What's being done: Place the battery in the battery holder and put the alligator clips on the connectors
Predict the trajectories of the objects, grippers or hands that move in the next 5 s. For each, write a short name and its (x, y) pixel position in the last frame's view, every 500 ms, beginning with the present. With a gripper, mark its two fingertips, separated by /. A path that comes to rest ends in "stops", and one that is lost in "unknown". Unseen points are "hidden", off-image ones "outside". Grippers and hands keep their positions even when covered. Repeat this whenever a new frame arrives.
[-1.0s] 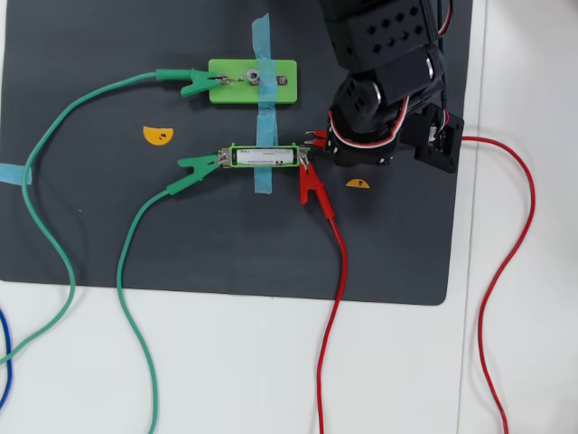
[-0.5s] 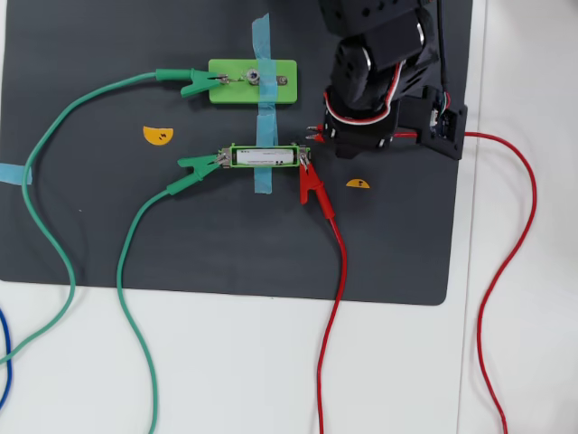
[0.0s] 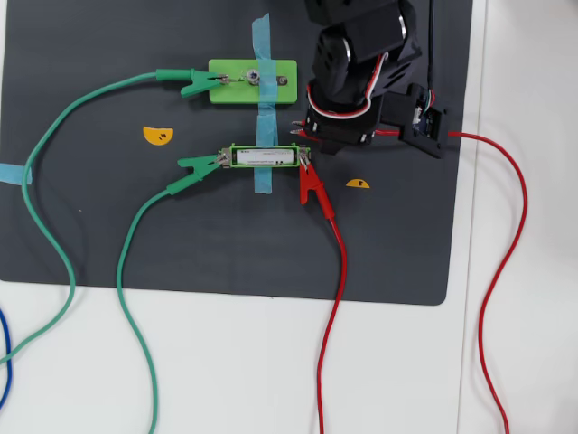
red alligator clip: (327, 130) (323, 120) (318, 110) (314, 100) (325, 90) (325, 85) (321, 83) (317, 80) stops
black robot gripper: (329, 152)/(331, 126) (325, 141)/(327, 115) (320, 130)/(323, 105) (316, 119)/(319, 95) (329, 108)/(330, 84) (328, 104)/(329, 79) (326, 101)/(327, 76) (325, 99)/(325, 74) (323, 98)/(323, 72) (320, 101)/(322, 71) (317, 112)/(321, 70)

